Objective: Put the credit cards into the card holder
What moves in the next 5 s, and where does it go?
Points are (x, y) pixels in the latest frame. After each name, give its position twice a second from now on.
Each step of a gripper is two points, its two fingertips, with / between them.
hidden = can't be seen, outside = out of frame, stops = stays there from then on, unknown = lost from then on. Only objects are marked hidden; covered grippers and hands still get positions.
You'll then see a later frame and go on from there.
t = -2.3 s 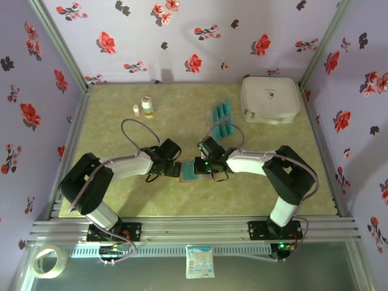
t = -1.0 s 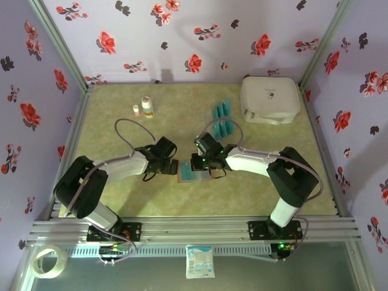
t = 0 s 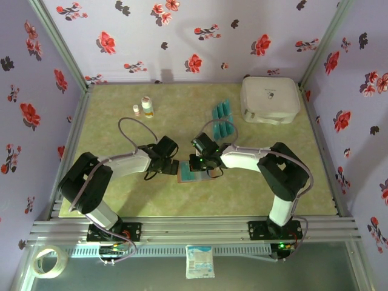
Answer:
robot's left gripper: (152, 164)/(172, 167) (153, 161)/(174, 163) (158, 164)/(179, 167) (155, 169)/(176, 171) (156, 169)/(176, 172) (156, 169)/(176, 172) (156, 169)/(177, 172) (148, 164)/(169, 164) (147, 166)/(168, 166) (160, 162)/(181, 165) (163, 165)/(183, 171)
robot's right gripper: (192, 166)/(192, 166) (199, 157)/(207, 158) (205, 163)/(213, 164) (205, 164)/(213, 165) (203, 165)/(211, 166) (202, 165)/(209, 166) (196, 167)/(202, 168) (183, 165)/(189, 165) (181, 164)/(188, 165) (197, 168)/(205, 168) (199, 171)/(206, 171)

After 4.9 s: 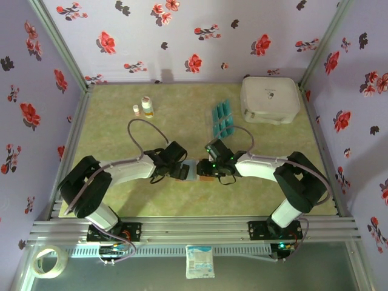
robot's left gripper: (163, 165)/(183, 170) (161, 164)/(181, 169) (160, 167)/(180, 172) (159, 162)/(180, 167) (153, 152)/(176, 156) (144, 147)/(167, 149) stops
robot's right gripper: (199, 171)/(206, 171) (199, 171)/(206, 171) (200, 171)/(207, 171) (203, 150)/(215, 150) (220, 120)/(244, 120) (213, 124)/(221, 123) (217, 128)/(222, 128) (217, 129)/(221, 128) stops

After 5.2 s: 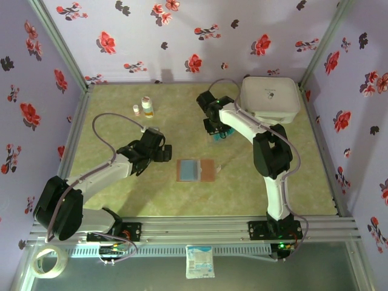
teal credit card: (216, 132) (216, 132) (216, 132) (216, 132) (220, 130) (222, 126) (215, 141) (208, 156) (207, 159) (207, 162) (206, 165)
robot's left gripper: (144, 148)/(166, 149) (144, 149)/(165, 150) (144, 149)/(165, 150) (143, 151)/(165, 151) (144, 151)/(165, 151) (144, 151)/(165, 152) (151, 154)/(172, 157) (159, 161)/(179, 166) (162, 161)/(182, 167) (164, 161)/(183, 168) (166, 160)/(185, 168)
robot's right gripper: (215, 132)/(219, 131) (211, 133)/(214, 132) (211, 127)/(215, 126) (212, 130)/(215, 129) (214, 128)/(214, 128) (215, 123)/(215, 123) (214, 143)/(214, 143) (212, 154)/(212, 154) (207, 155)/(207, 155) (208, 159)/(208, 159) (210, 162)/(210, 162)

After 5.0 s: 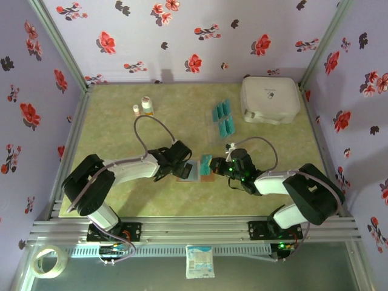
teal credit card: (206, 165) (206, 166) (206, 166) (203, 164) (200, 163) (200, 163) (200, 163) (200, 163) (199, 165) stops

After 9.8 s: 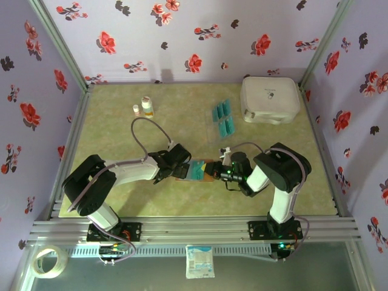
brown card holder with clear sleeves: (195, 170) (195, 170) (194, 169) (194, 169) (199, 169) (208, 169) (212, 170) stops
teal credit card: (198, 170) (198, 170) (197, 170) (196, 170) (200, 169) (209, 169) (213, 170) (213, 170) (211, 170) (208, 170) (205, 171)
robot's right gripper: (204, 168)/(204, 168) (203, 168)/(203, 168) (202, 168)/(202, 168) (202, 167)/(203, 167) (200, 163)/(206, 166) (202, 164)/(214, 166) (212, 166)/(222, 167) (223, 169)/(224, 169) (221, 168)/(221, 168) (215, 168)/(215, 168) (205, 169)/(205, 169)

